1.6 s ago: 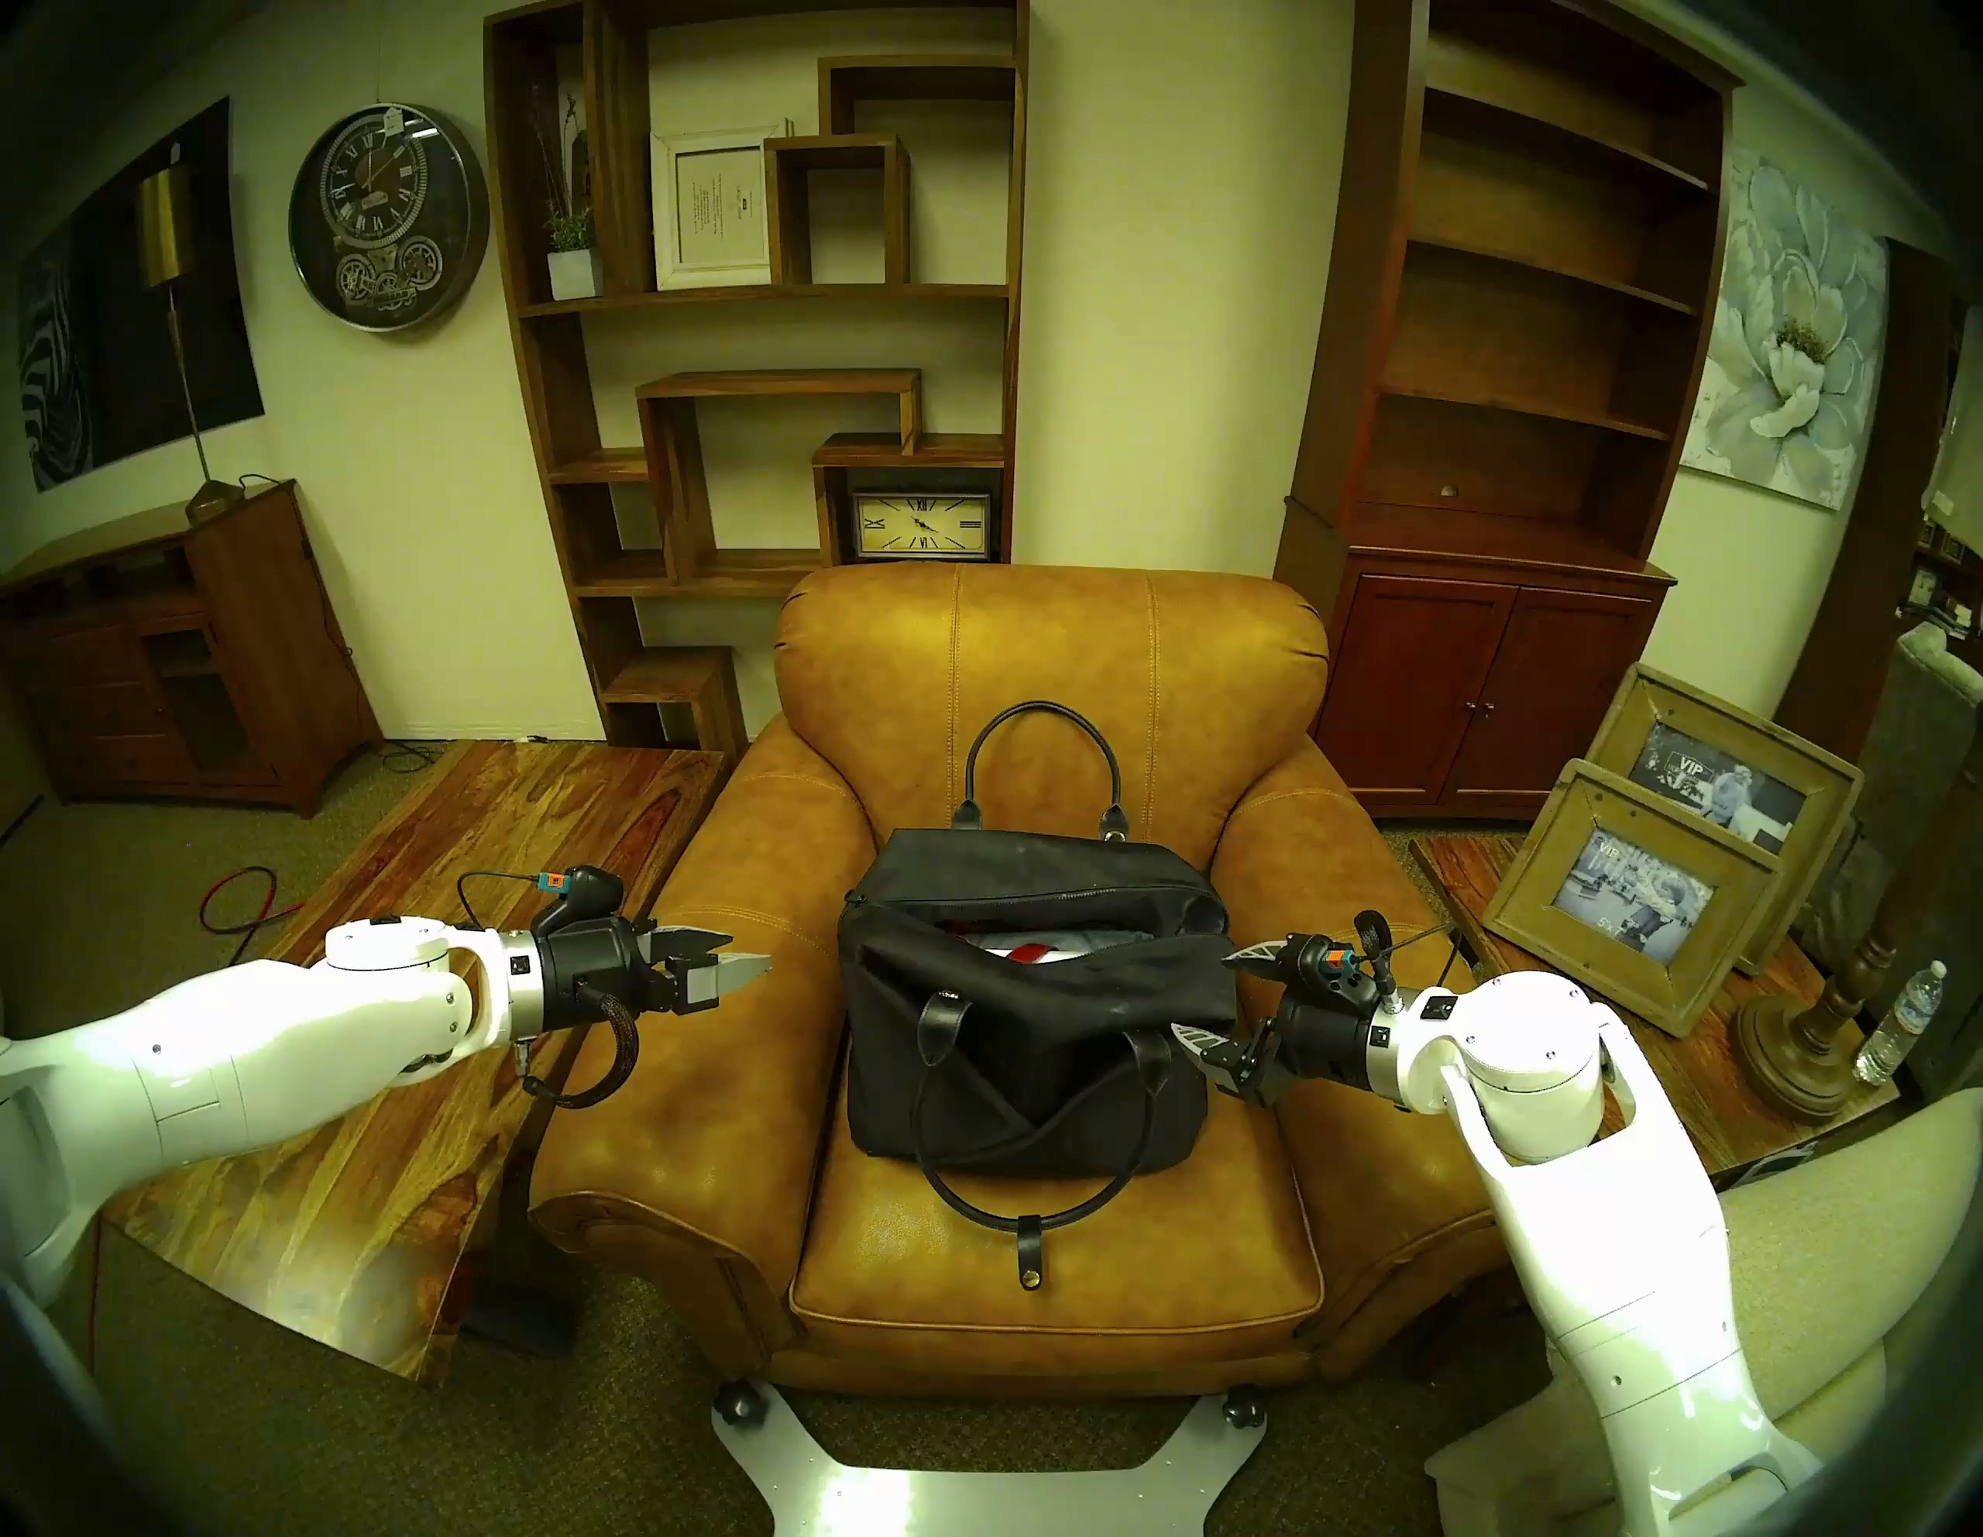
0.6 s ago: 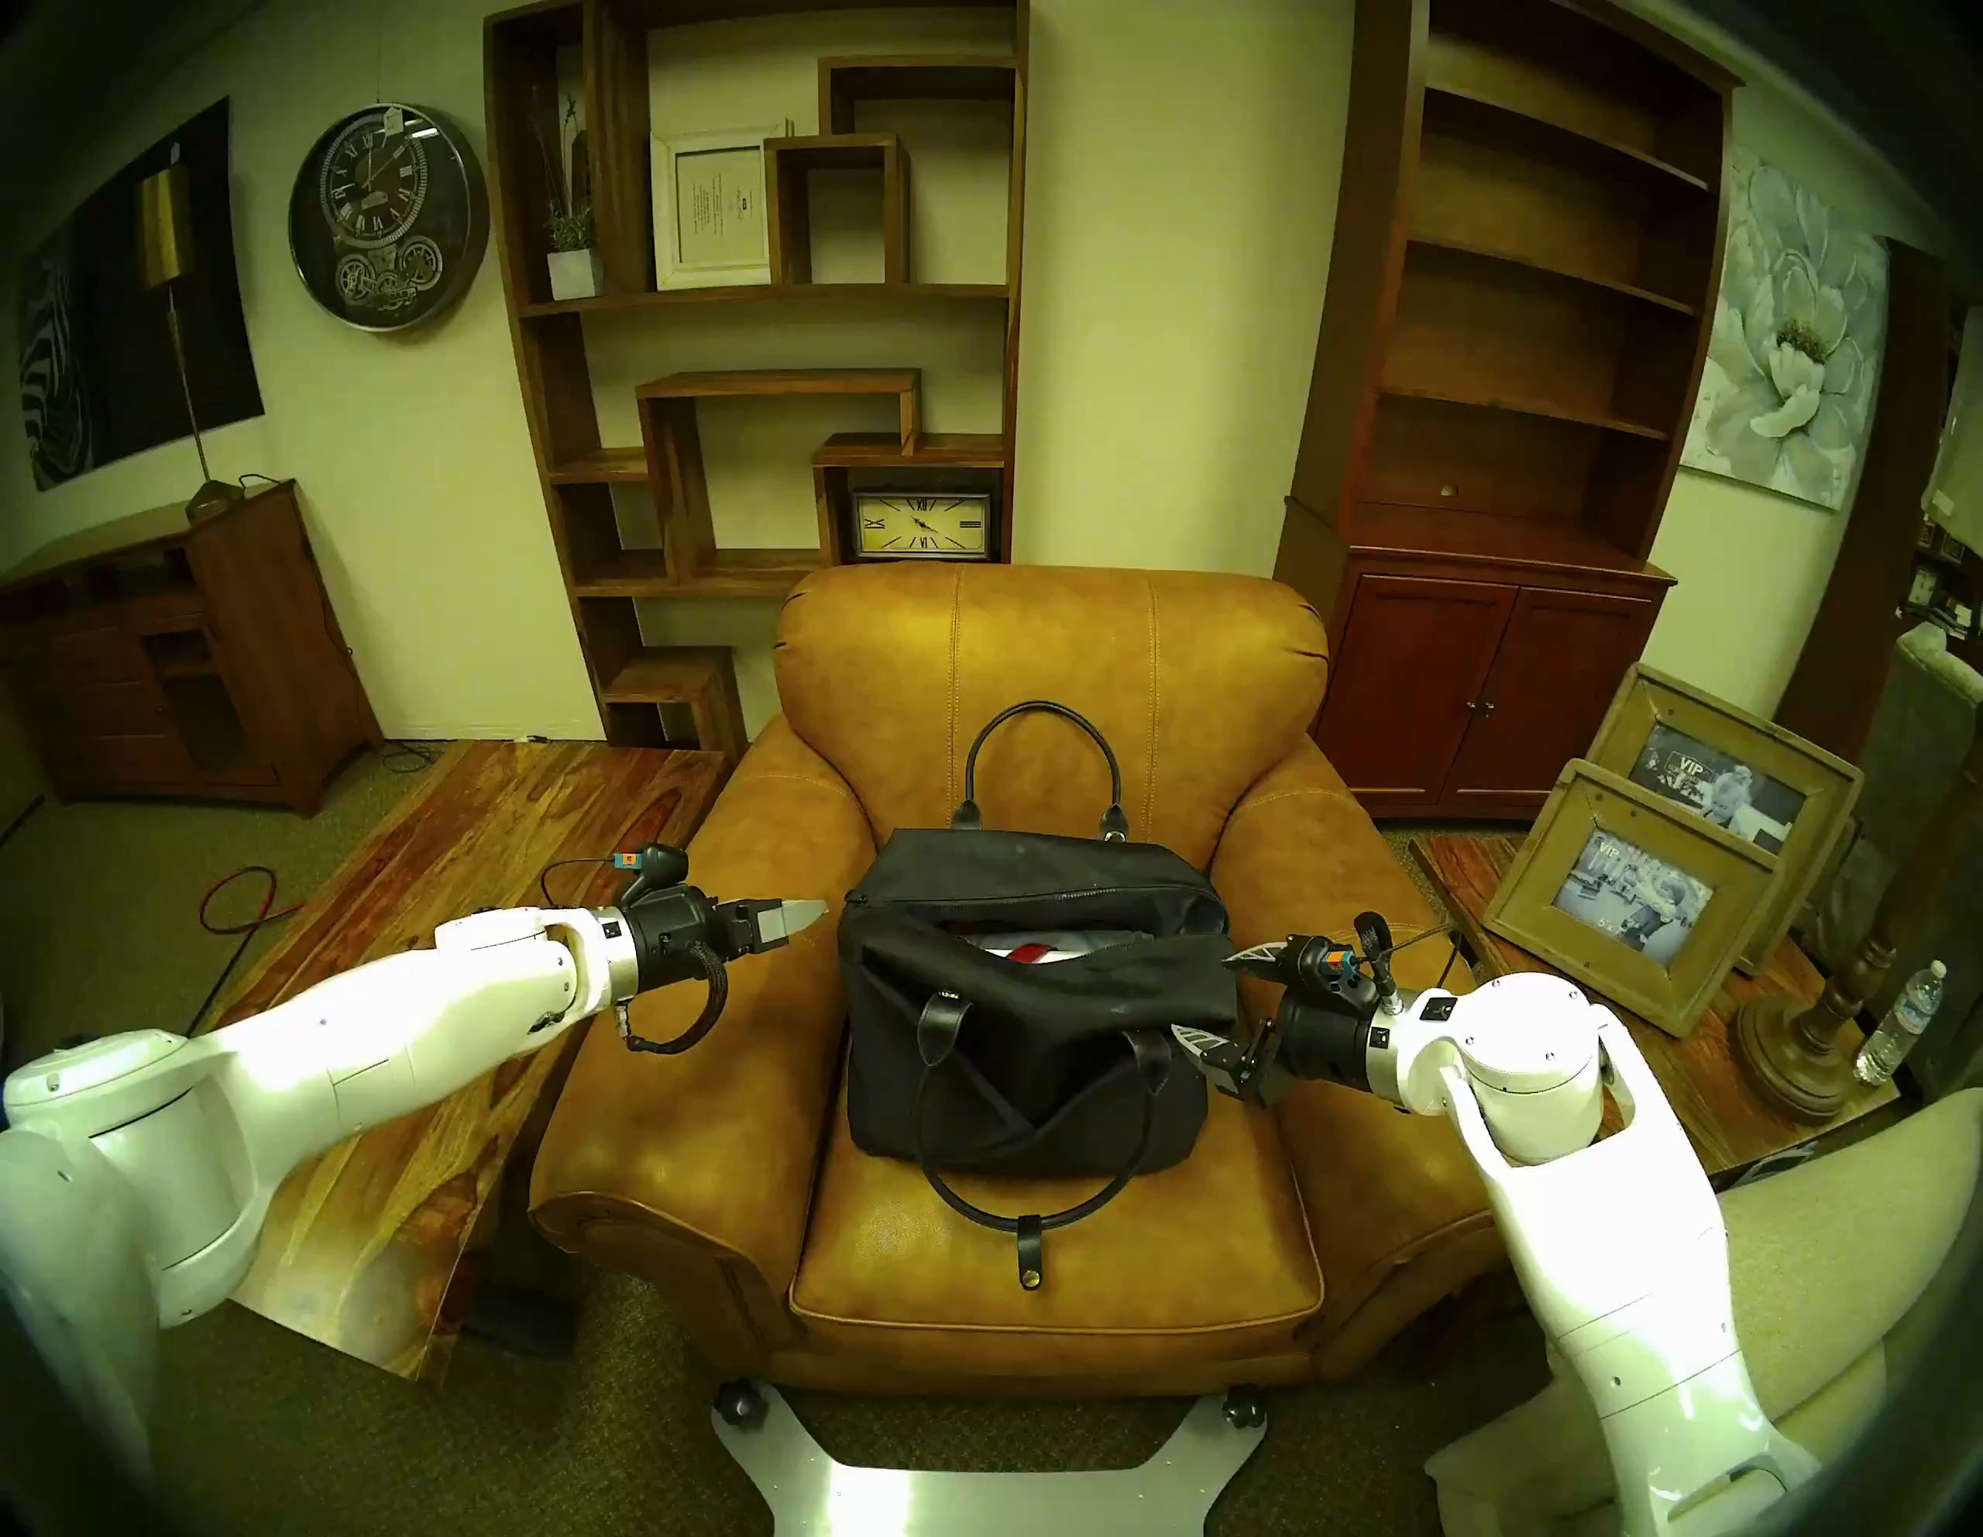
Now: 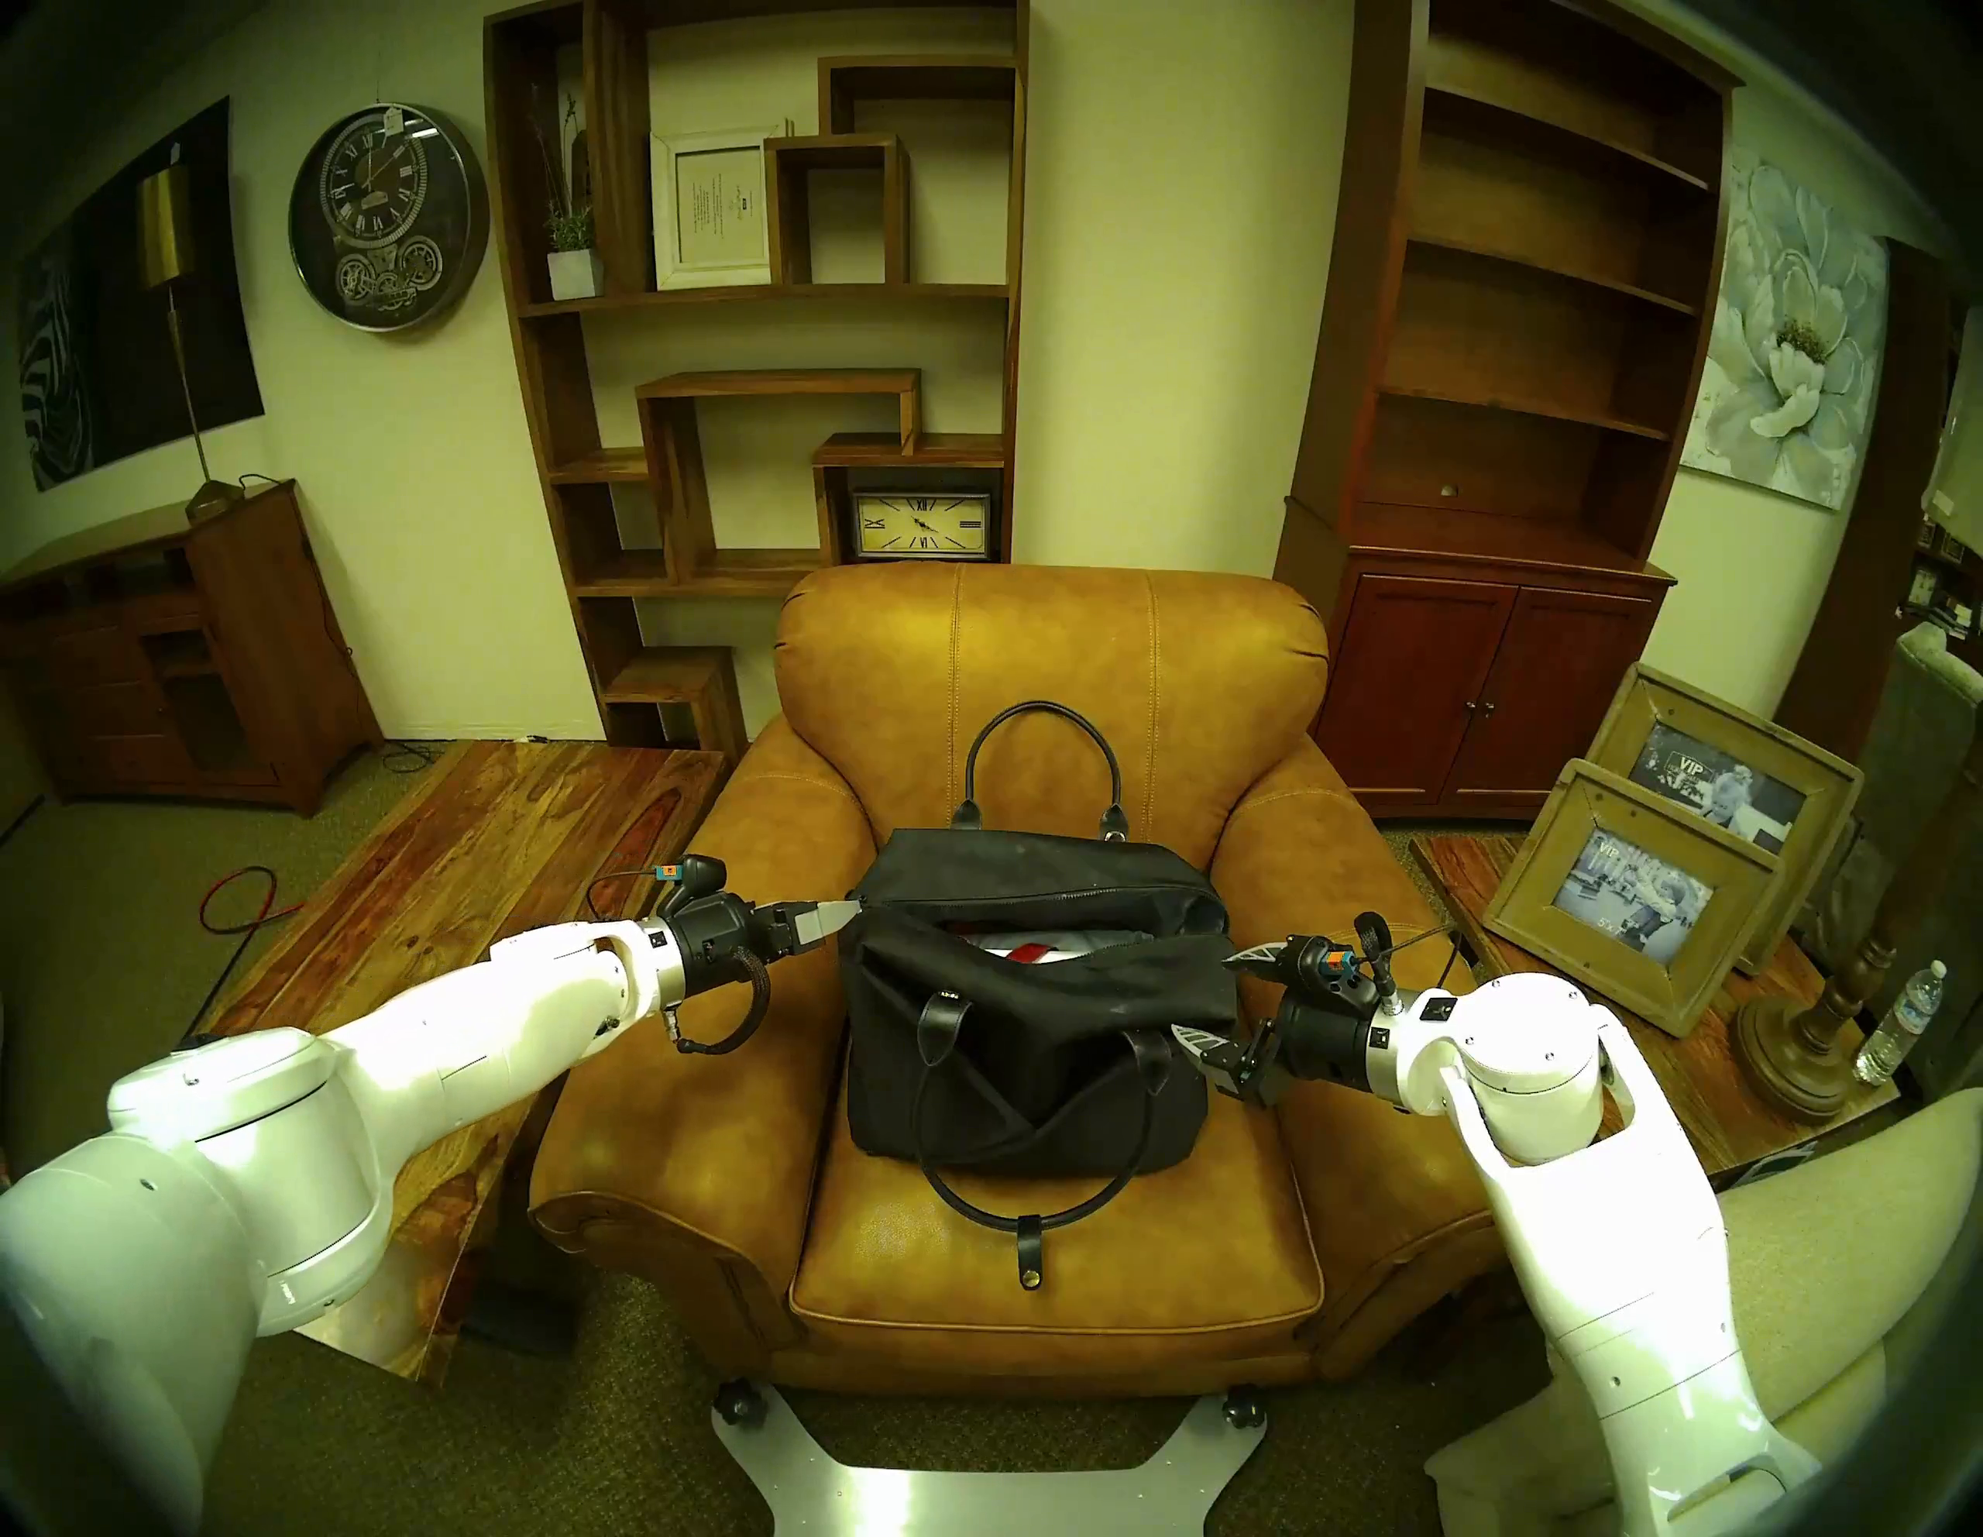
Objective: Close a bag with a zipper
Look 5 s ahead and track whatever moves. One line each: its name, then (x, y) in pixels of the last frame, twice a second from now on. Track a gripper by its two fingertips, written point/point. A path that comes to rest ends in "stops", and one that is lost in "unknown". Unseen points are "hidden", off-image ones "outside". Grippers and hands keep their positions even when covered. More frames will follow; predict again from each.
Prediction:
robot's left gripper: (819, 902)/(859, 901) (847, 902)/(887, 905) (858, 896)/(897, 899) (866, 896)/(901, 895) (840, 884)/(879, 882) (847, 881)/(893, 875) (853, 894)/(905, 886) (858, 902)/(910, 893) (857, 900)/(886, 895) stops

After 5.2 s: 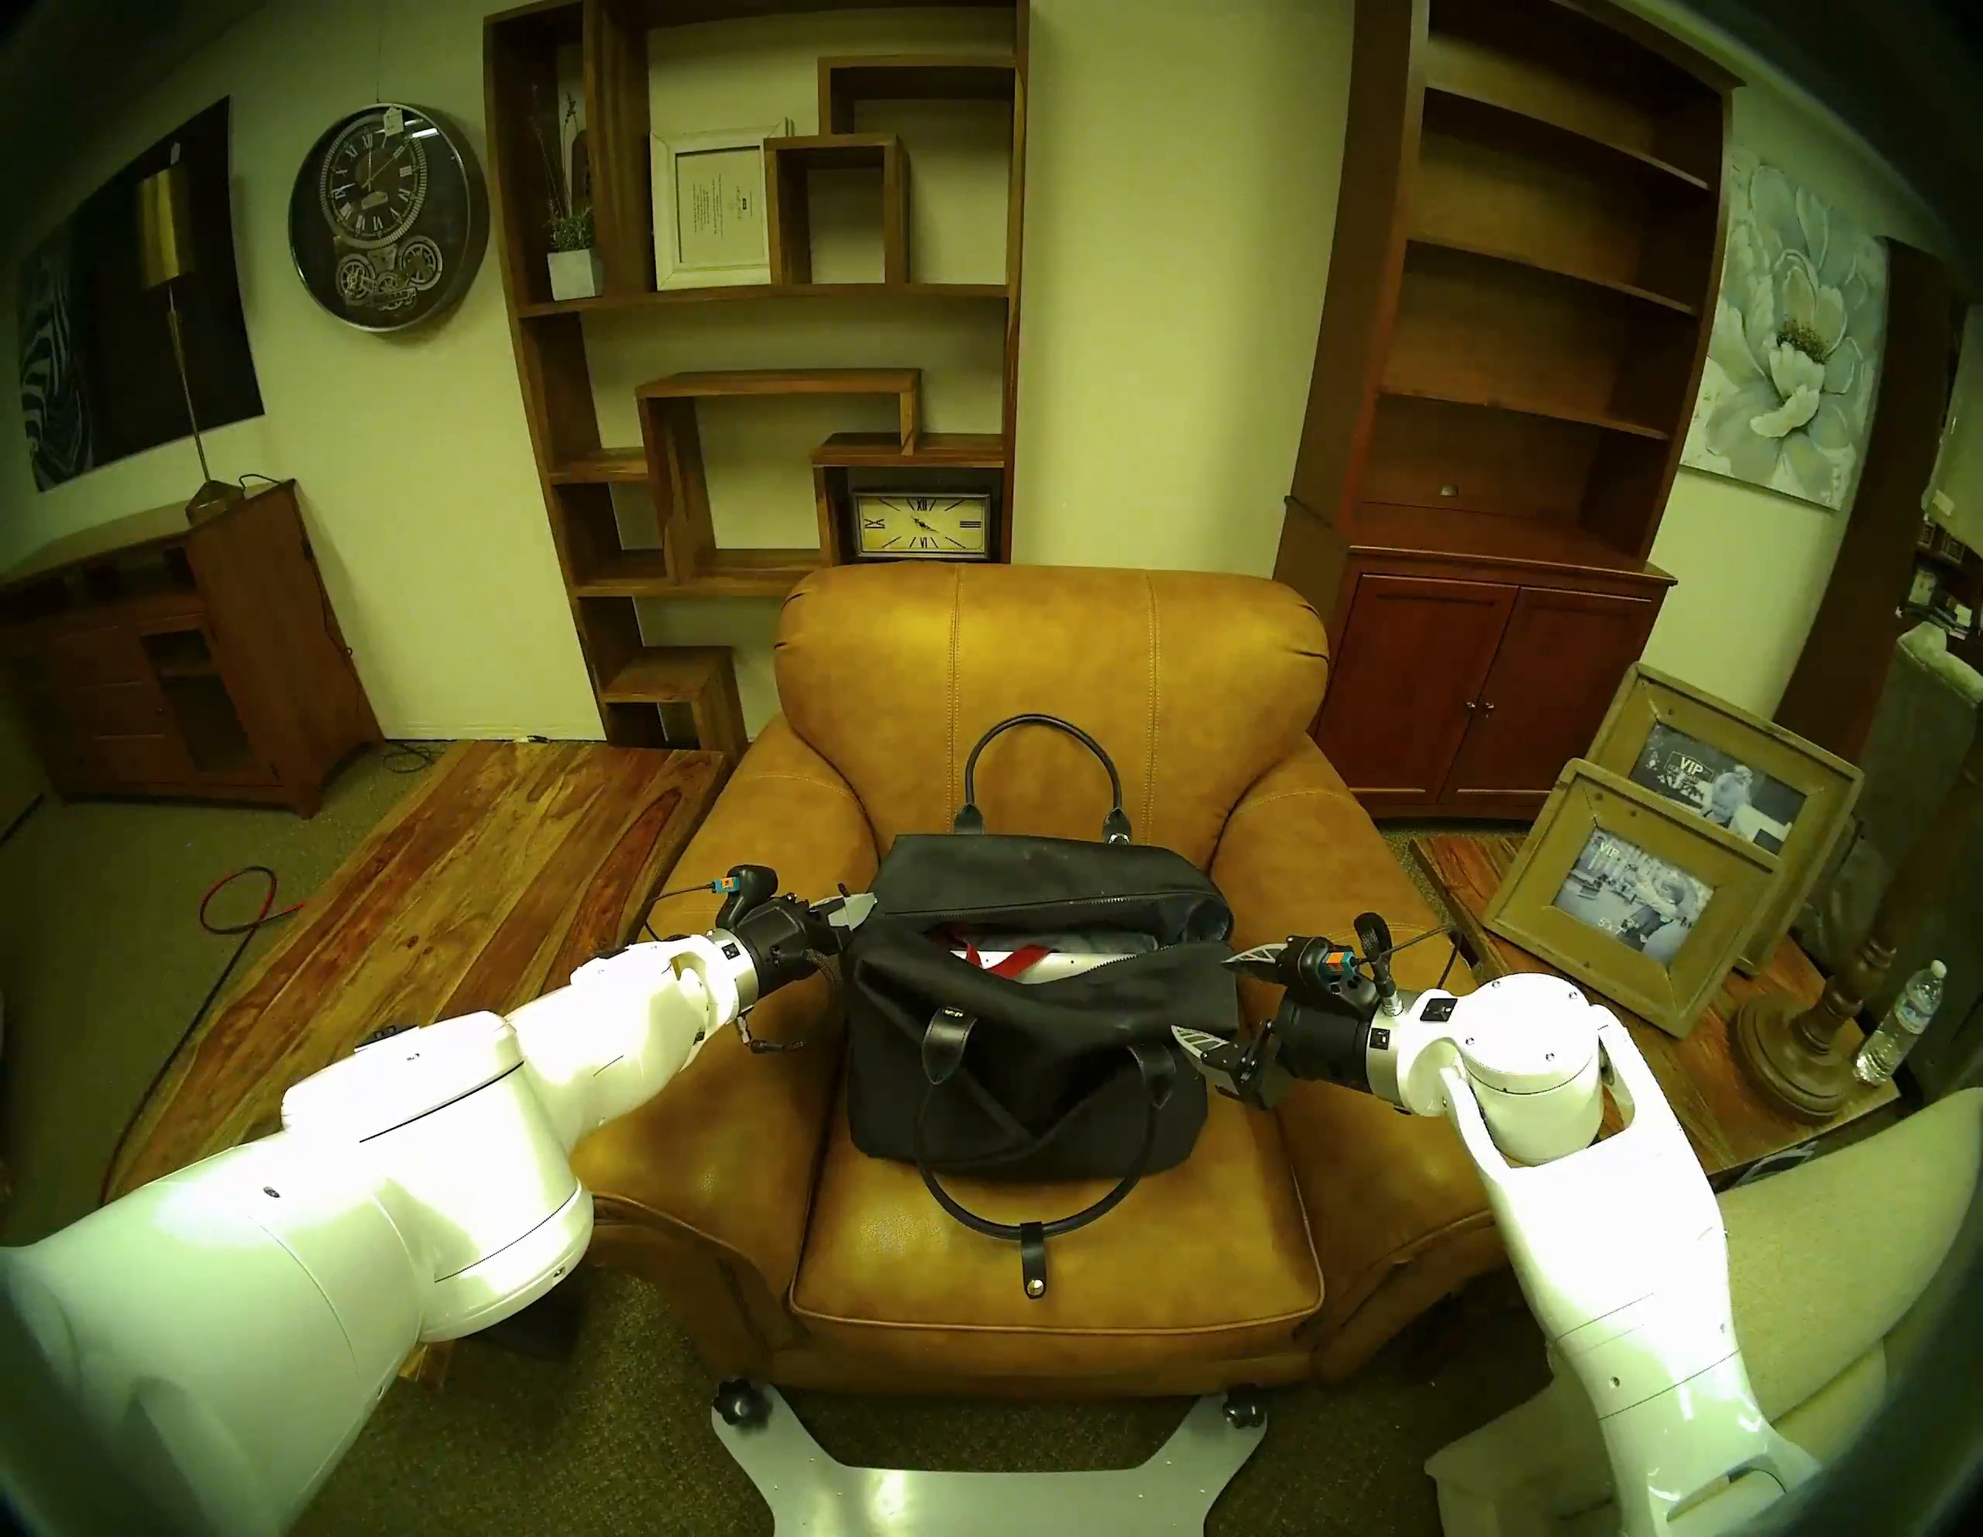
robot's left gripper: (865, 894)/(877, 893) (863, 888)/(877, 888) (850, 892)/(866, 892) (870, 880)/(872, 880) (911, 870)/(913, 870) (946, 869)/(948, 870) (961, 876)/(963, 876) (985, 869)/(995, 874) (945, 814)/(990, 835) (779, 850)/(819, 864) (752, 914)/(788, 929)
robot's right gripper: (1221, 963)/(1171, 1027) (1221, 964)/(1171, 1027) (1221, 964)/(1171, 1027) (1221, 964)/(1171, 1027) (1221, 964)/(1171, 1027) (1221, 963)/(1171, 1027) (1221, 964)/(1171, 1027) (1221, 964)/(1171, 1027) (1221, 964)/(1171, 1028) (1198, 968)/(1150, 1032) (1134, 927)/(1084, 985)

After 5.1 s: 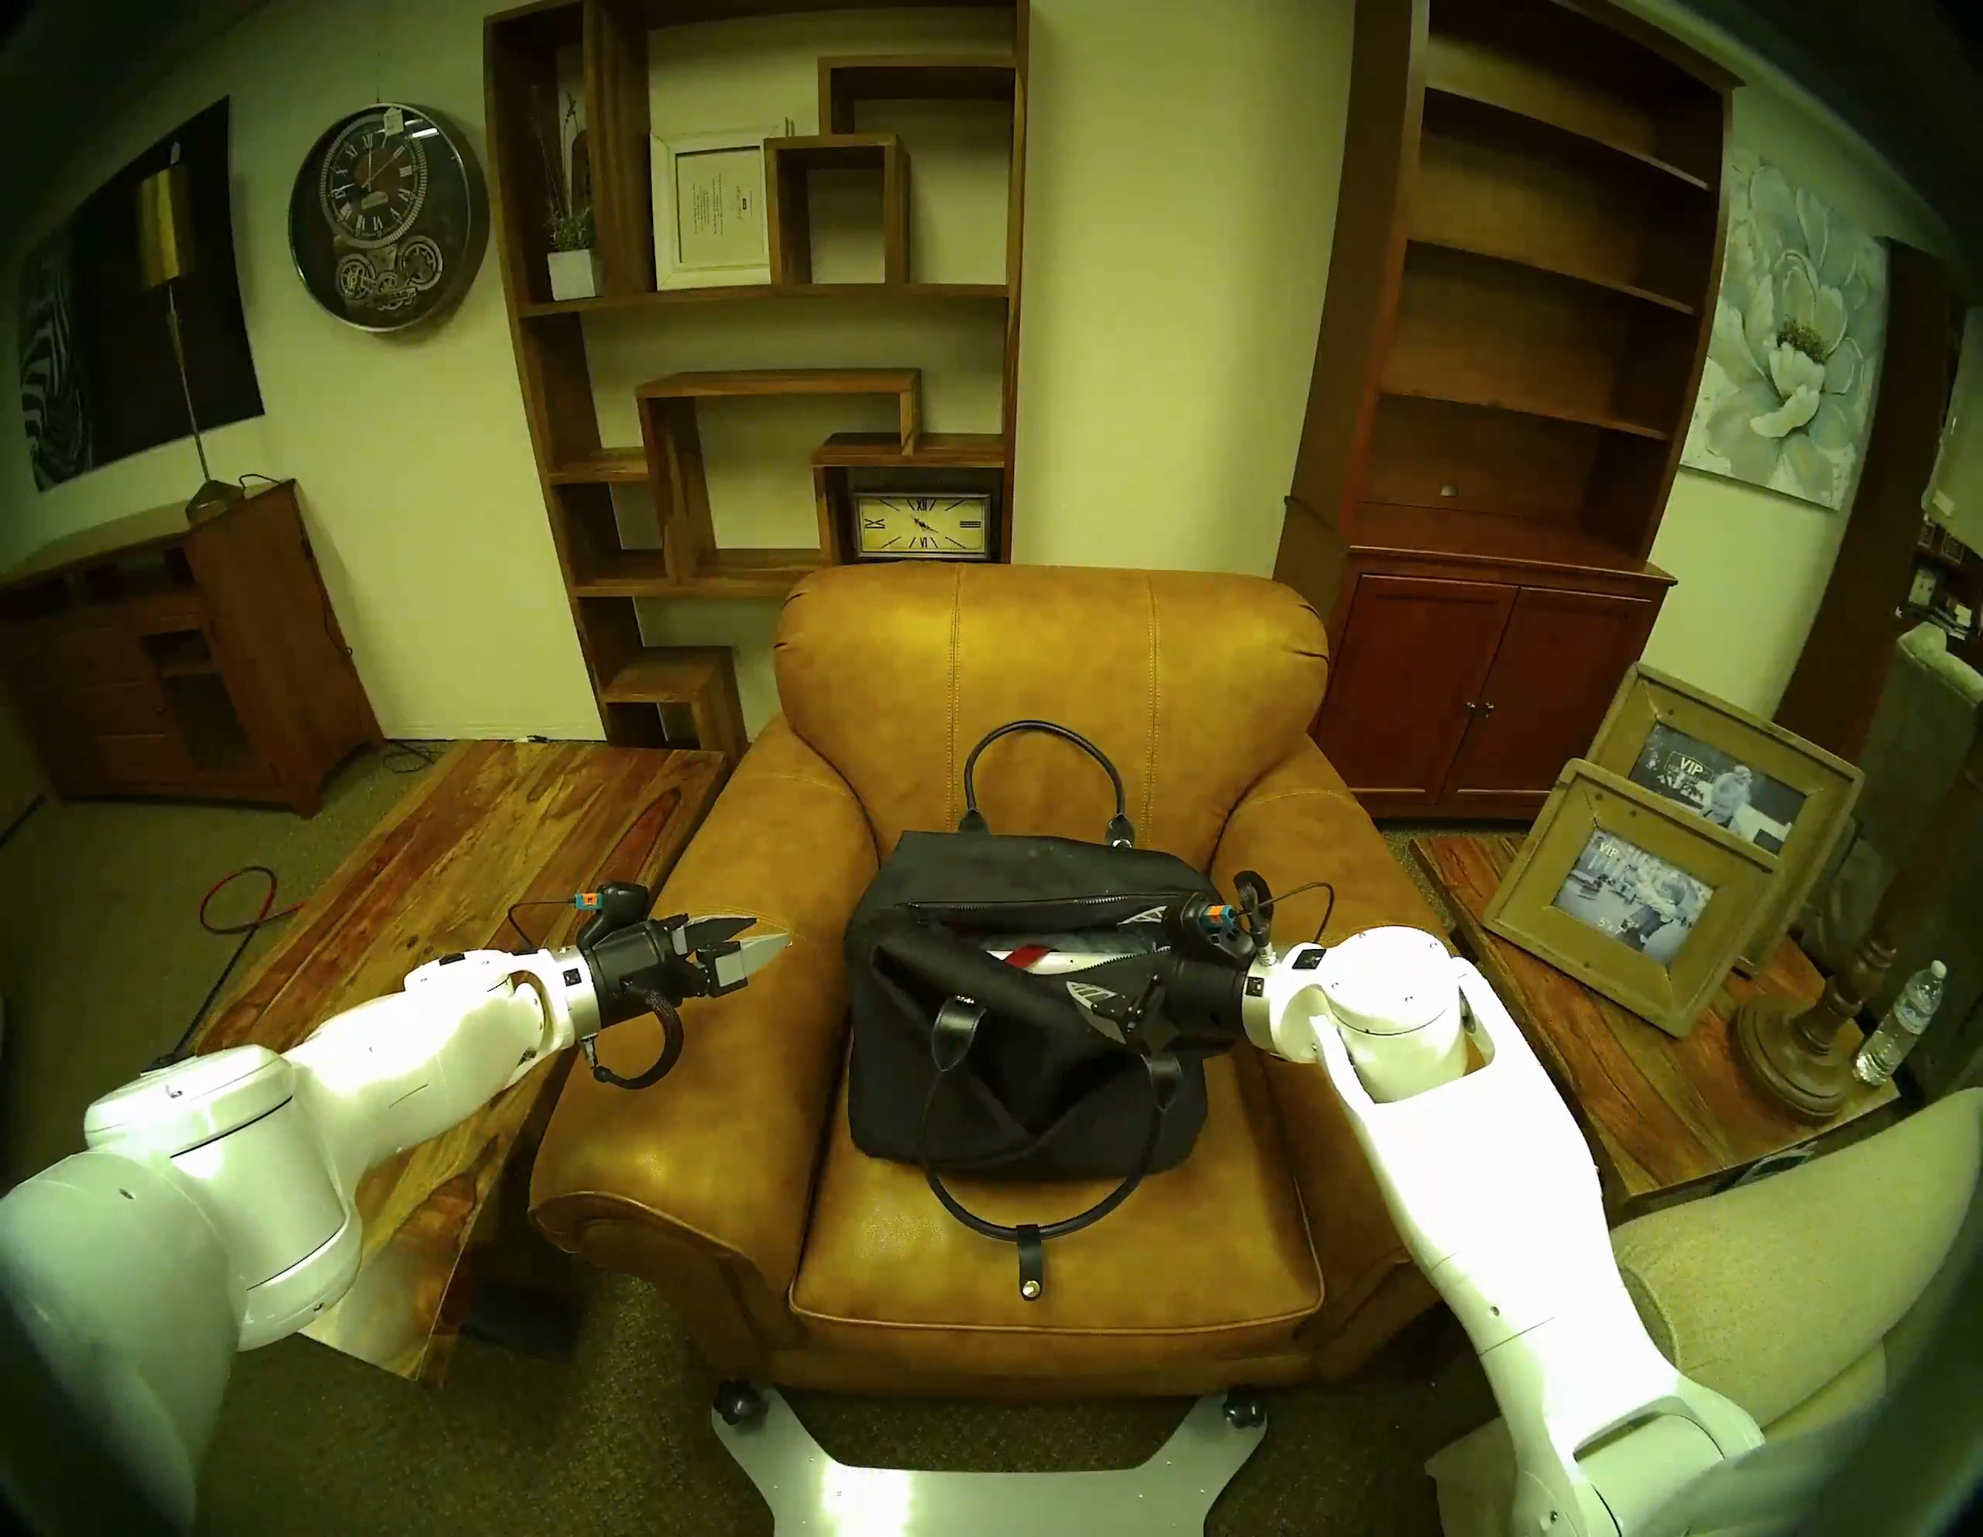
robot's right gripper: (1116, 926)/(1066, 984) (1048, 917)/(1000, 973) (1013, 895)/(965, 949) (981, 880)/(934, 932) (942, 880)/(898, 933) (934, 888)/(895, 942) (936, 880)/(902, 940) (952, 876)/(920, 938) (952, 879)/(926, 933) (939, 891)/(923, 926) (930, 902)/(916, 931)

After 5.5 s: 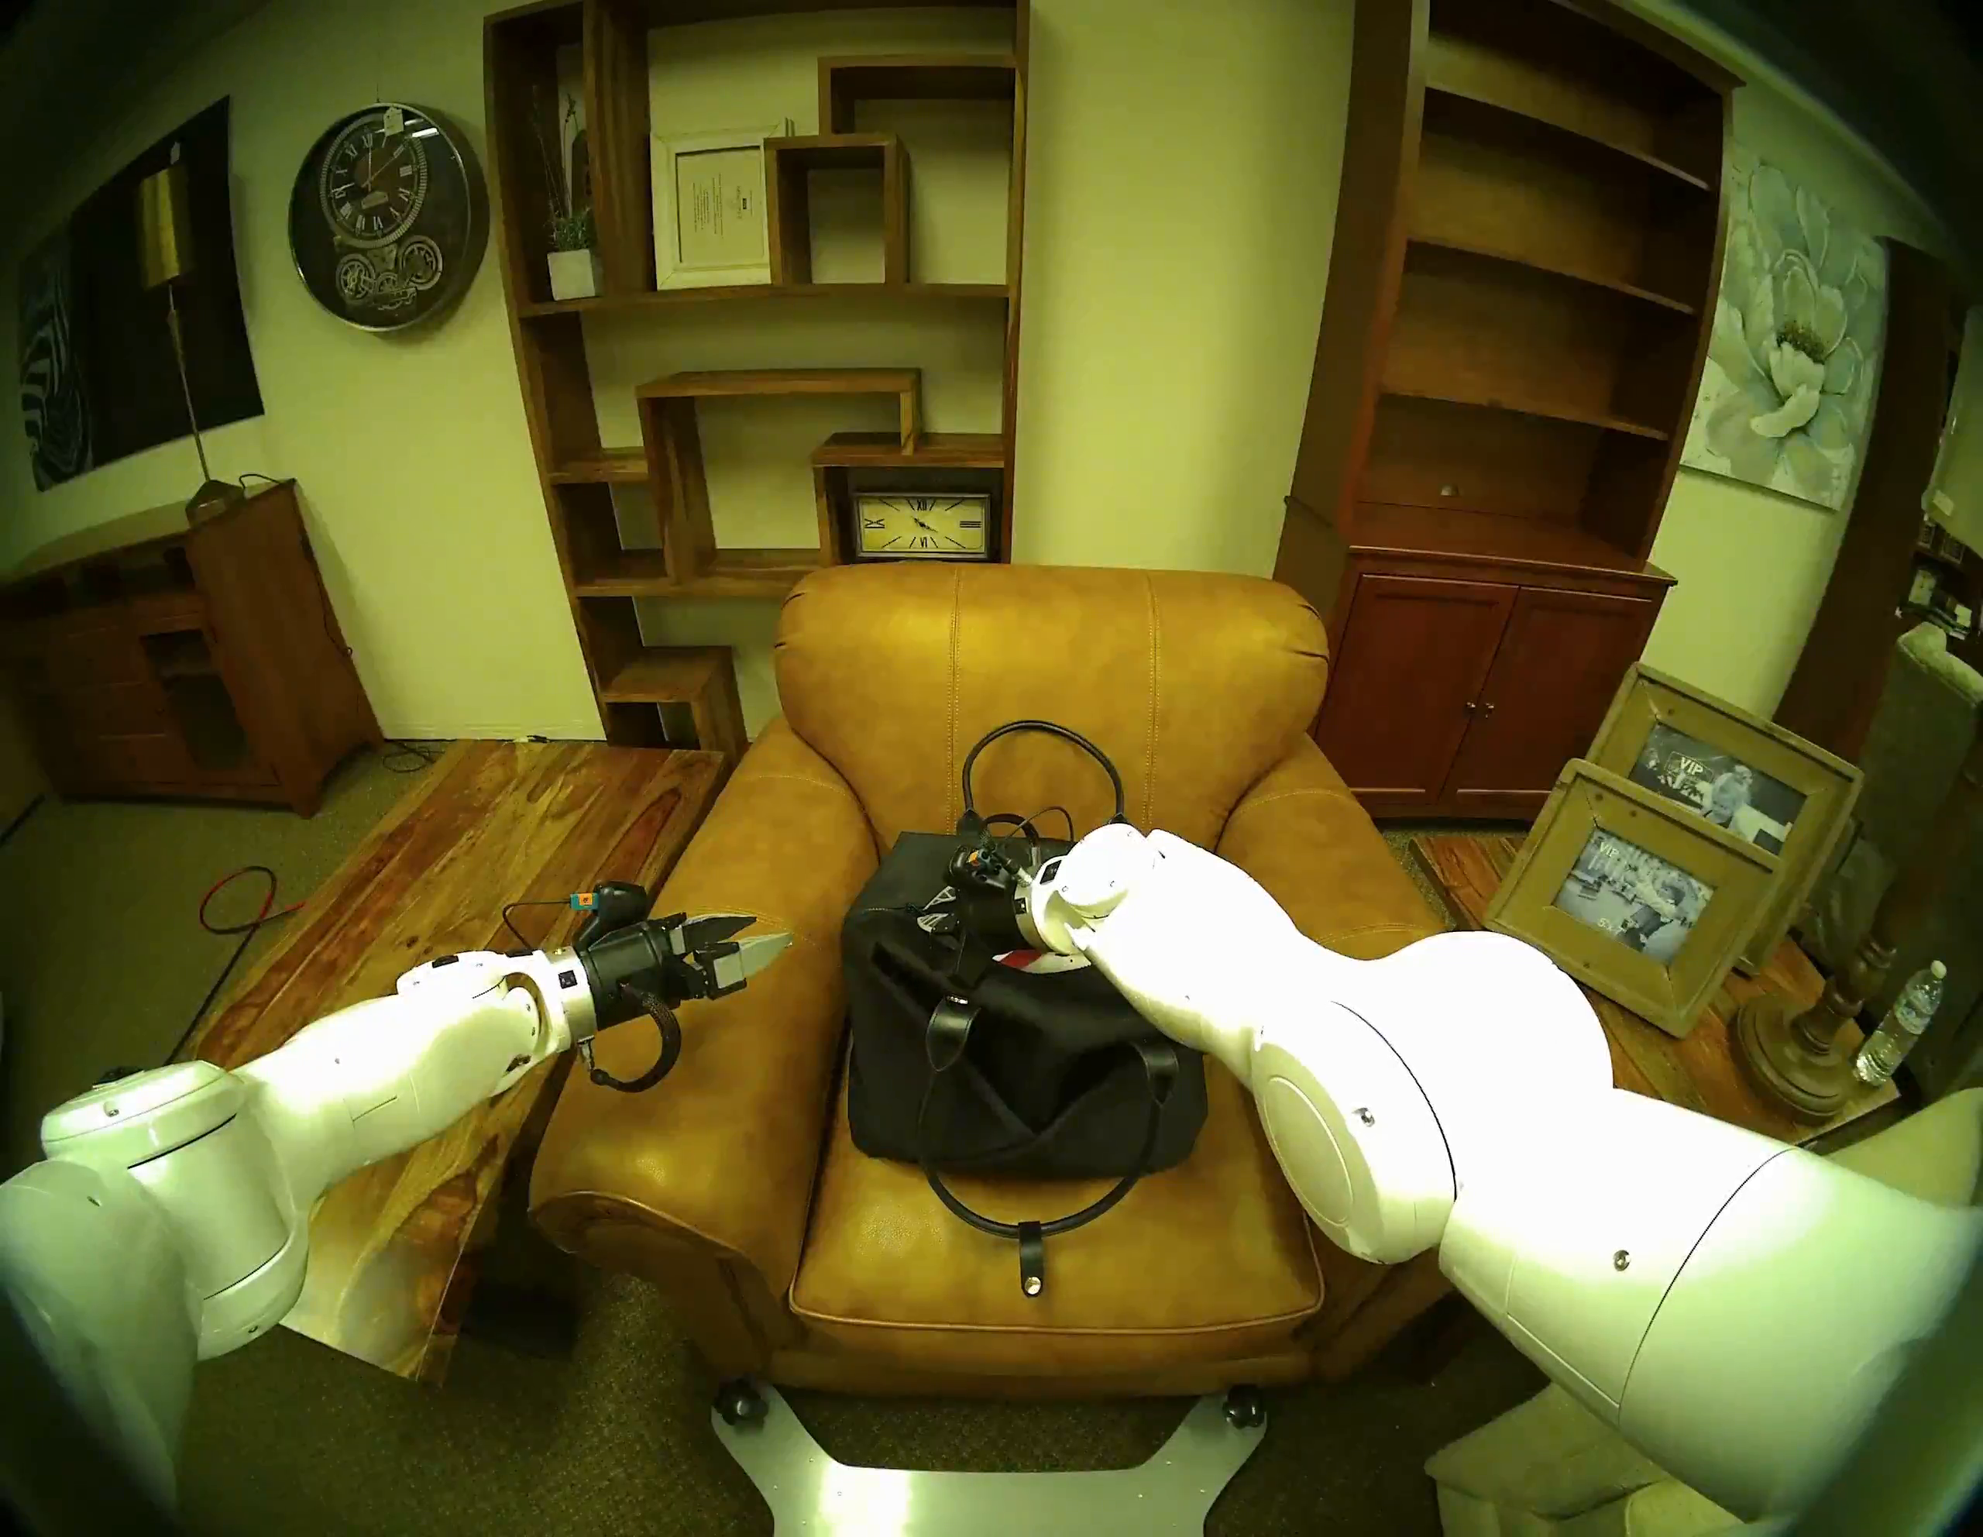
robot's left gripper: (753, 916)/(789, 932) (753, 916)/(788, 932) (753, 916)/(789, 932) (760, 920)/(796, 937) (816, 934)/(851, 957) (840, 935)/(882, 958) (863, 945)/(889, 958) (874, 950)/(880, 953) (858, 927)/(898, 953) (862, 906)/(901, 935) (895, 918)/(936, 949)
robot's right gripper: (925, 902)/(913, 927) (925, 913)/(919, 924) (938, 916)/(937, 919) stops

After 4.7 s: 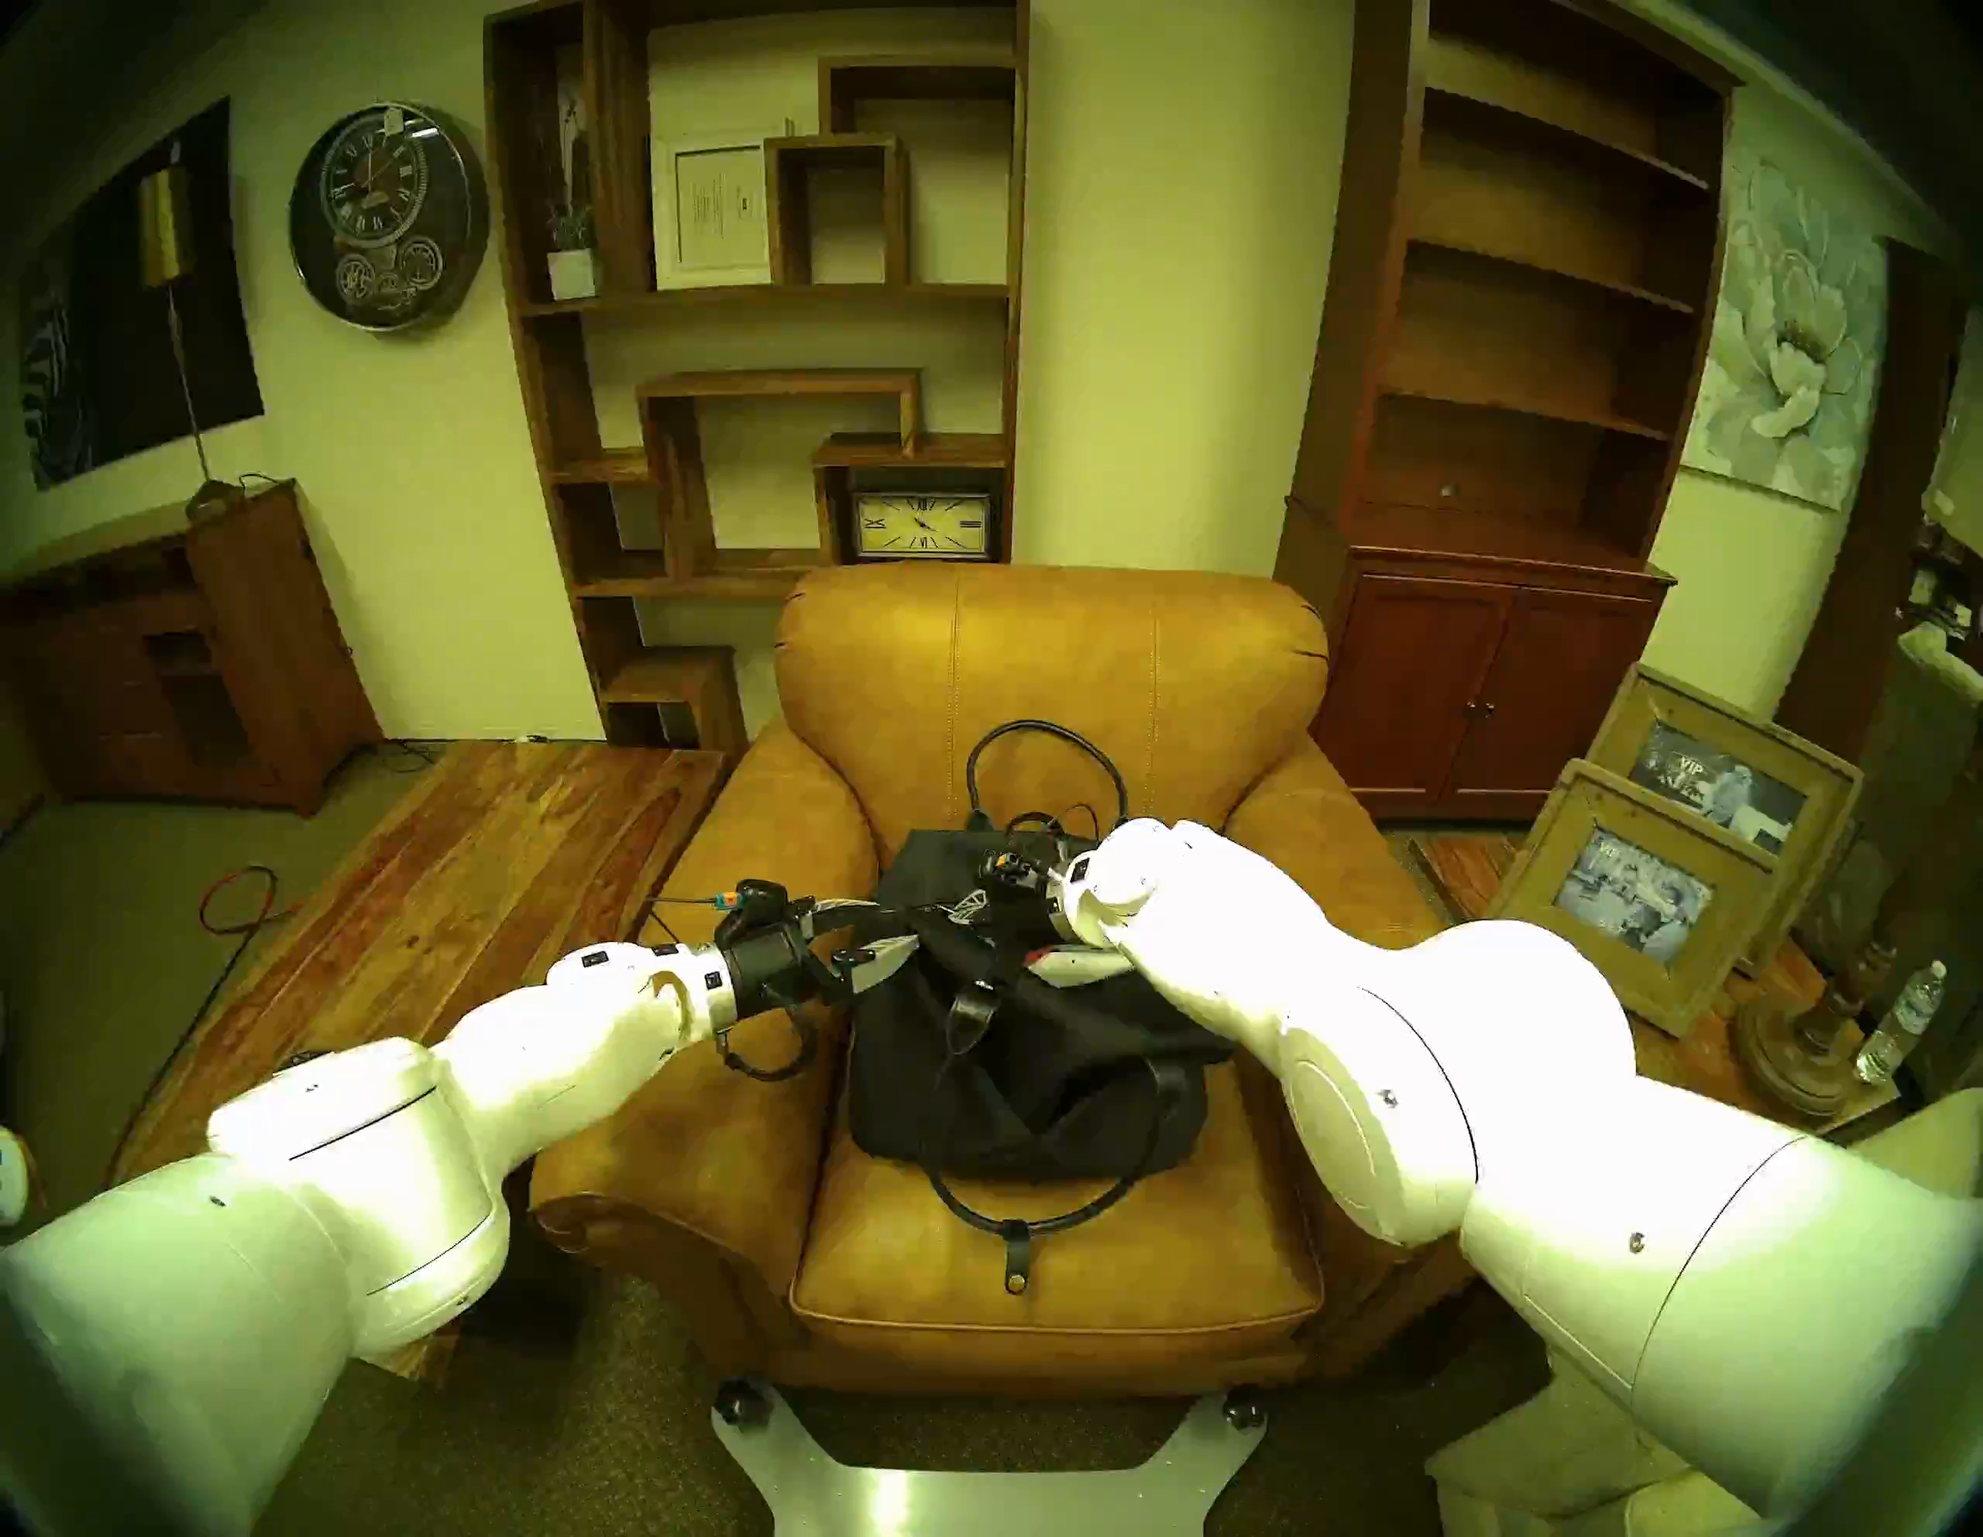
robot's left gripper: (881, 905)/(919, 935) (897, 923)/(939, 954) (914, 935)/(930, 946) (913, 934)/(923, 942) (900, 934)/(906, 940) (885, 939)/(892, 946) (879, 939)/(885, 945) stops
robot's right gripper: (952, 913)/(952, 915) (954, 914)/(953, 916) (962, 915)/(961, 917) (969, 910)/(968, 912) (963, 883)/(962, 885) (985, 871)/(984, 873) (1031, 871)/(1029, 872) (1068, 885)/(1067, 886) (1115, 897)/(1114, 898) (1148, 903)/(1147, 904) (1189, 911)/(1187, 913)

